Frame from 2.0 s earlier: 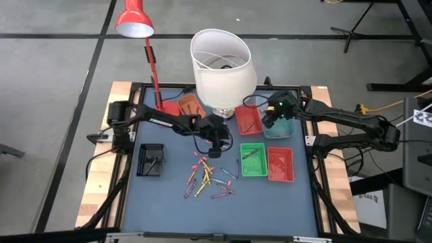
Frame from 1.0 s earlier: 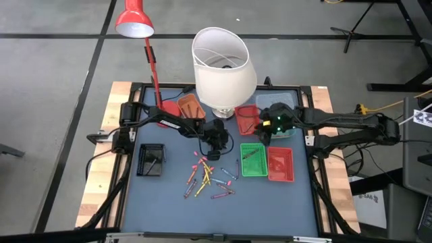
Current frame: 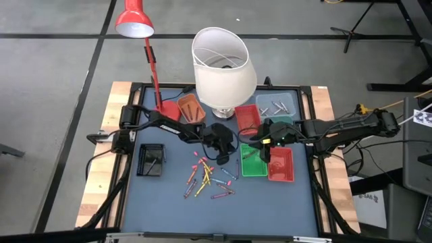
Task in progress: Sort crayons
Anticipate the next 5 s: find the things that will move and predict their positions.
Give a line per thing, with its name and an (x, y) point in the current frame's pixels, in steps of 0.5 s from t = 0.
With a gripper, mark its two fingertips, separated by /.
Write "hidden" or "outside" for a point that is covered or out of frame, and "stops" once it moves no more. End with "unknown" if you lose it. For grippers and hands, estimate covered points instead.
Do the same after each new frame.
gray crayon: (234, 150) (239, 143) (244, 136) (249, 130) (246, 131) (243, 132) (242, 132) (246, 129) (255, 124) (260, 119) (263, 115)
robot's left gripper: (236, 150)/(236, 150) (239, 145)/(239, 145) (246, 134)/(246, 134) (248, 130)/(248, 130) (248, 130)/(248, 130) (247, 131)/(247, 132) (247, 130)/(247, 133) (246, 126)/(246, 130) (241, 127)/(241, 131) (228, 138)/(228, 141) (206, 147)/(207, 150)
robot's right gripper: (249, 145)/(250, 140) (249, 145)/(250, 140) (243, 142)/(243, 136) (239, 138)/(239, 132) (238, 137)/(238, 131) (234, 137)/(234, 136) (235, 137)/(235, 136) (247, 131)/(247, 131) (259, 121)/(259, 120) (273, 110)/(273, 109) (281, 107)/(282, 106)

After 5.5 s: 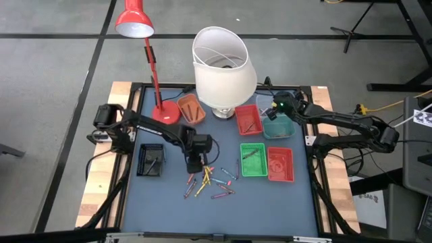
robot's left gripper: (198, 158)/(199, 162) (192, 170)/(193, 174) (191, 173)/(193, 177) (192, 172)/(195, 176) (192, 171)/(195, 175) (194, 172)/(194, 173) (194, 172)/(194, 172) (198, 163)/(198, 164) (199, 159)/(199, 160) (207, 160)/(207, 160) (223, 158)/(223, 158)
robot's right gripper: (277, 100)/(278, 99) (276, 100)/(278, 99) (275, 101)/(279, 98) (271, 104)/(276, 101) (263, 113)/(267, 110) (263, 114)/(266, 111) (261, 117)/(264, 113) (259, 125)/(261, 121) (268, 128)/(270, 124) stops

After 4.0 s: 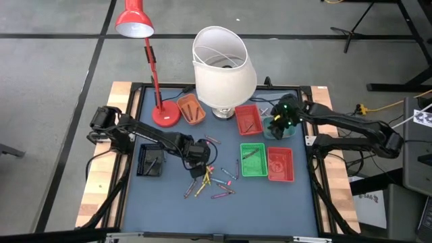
orange crayon: hidden hidden hidden (231, 154) (236, 151) (236, 151) (236, 151) (236, 151) (236, 151) (236, 149) (238, 146)
robot's left gripper: (199, 159)/(199, 160) (207, 160)/(207, 160) (223, 158)/(223, 158) (232, 154)/(232, 154) (235, 151)/(235, 151) (235, 151)/(235, 152) (235, 151)/(235, 152) (235, 151)/(235, 152) (235, 151)/(235, 152) (236, 150)/(236, 150) (238, 146)/(238, 147)
robot's right gripper: (268, 128)/(270, 124) (269, 125)/(271, 121) (269, 125)/(271, 121) (269, 125)/(271, 121) (268, 126)/(271, 122) (268, 125)/(271, 122) (268, 126)/(271, 122) (270, 124)/(272, 120) (266, 132)/(268, 129) (259, 141)/(259, 137) (255, 151)/(255, 146)

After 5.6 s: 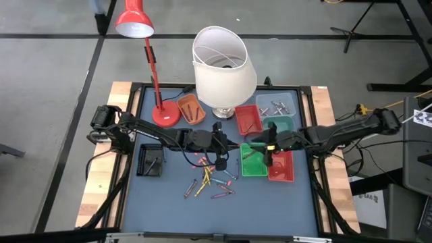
orange crayon: (240, 144) (241, 144) (241, 145) (242, 146) (242, 147) (242, 146) (243, 144) (252, 137) (266, 127) (275, 125) hidden
robot's left gripper: (239, 146)/(239, 146) (241, 144)/(241, 144) (242, 145)/(242, 145) (243, 146)/(243, 146) (242, 148)/(242, 148) (242, 146)/(242, 148) (242, 143)/(242, 149) (236, 123)/(237, 129) (233, 127)/(234, 133) (228, 142)/(230, 148) (228, 150)/(229, 157)
robot's right gripper: (251, 147)/(252, 141) (243, 151)/(244, 145) (239, 151)/(240, 145) (233, 152)/(233, 145) (232, 151)/(232, 149) (232, 150)/(232, 149) (232, 150)/(232, 149) (242, 136)/(243, 135) (262, 124)/(262, 123) (272, 126)/(273, 126) (275, 130)/(276, 130)

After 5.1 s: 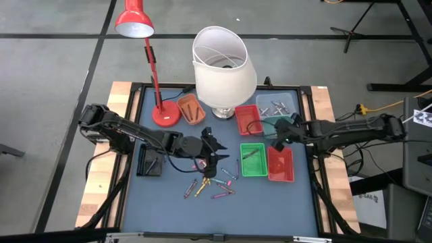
robot's left gripper: (228, 150)/(229, 156) (228, 150)/(229, 156) (228, 150)/(229, 157) (228, 150)/(229, 157) (228, 150)/(229, 157) (223, 153)/(224, 159) (201, 169)/(202, 174) (200, 183)/(201, 189) (201, 188)/(203, 193) (202, 187)/(203, 191) (204, 188)/(204, 188)
robot's right gripper: (276, 130)/(276, 129) (277, 129)/(277, 129) (277, 129)/(277, 129) (277, 129)/(277, 129) (276, 130)/(278, 128) (276, 131)/(278, 128) (275, 134)/(277, 131) (274, 134)/(276, 131) (271, 136)/(273, 133) (262, 138)/(263, 135) (255, 139)/(256, 136)

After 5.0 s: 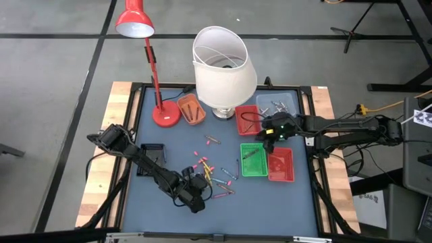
yellow crayon: hidden hidden (223, 176) (236, 164) (239, 157) (240, 159) (242, 159) (251, 159) (269, 158) (272, 157) (273, 157)
robot's left gripper: (204, 188)/(204, 188) (206, 188)/(206, 189) (224, 178)/(224, 178) (236, 163)/(236, 163) (238, 158)/(238, 158) (239, 160)/(239, 161) (239, 160)/(239, 161) (238, 160)/(239, 165) (236, 161)/(237, 166) (236, 150)/(238, 155) (233, 139)/(235, 143)
robot's right gripper: (255, 139)/(256, 136) (248, 151)/(247, 147) (249, 163)/(248, 158) (247, 158)/(247, 154) (238, 163)/(238, 158) (238, 162)/(237, 158) (238, 160)/(237, 159) (250, 157)/(250, 156) (268, 160)/(269, 159) (273, 159)/(274, 158) (273, 159)/(274, 157)

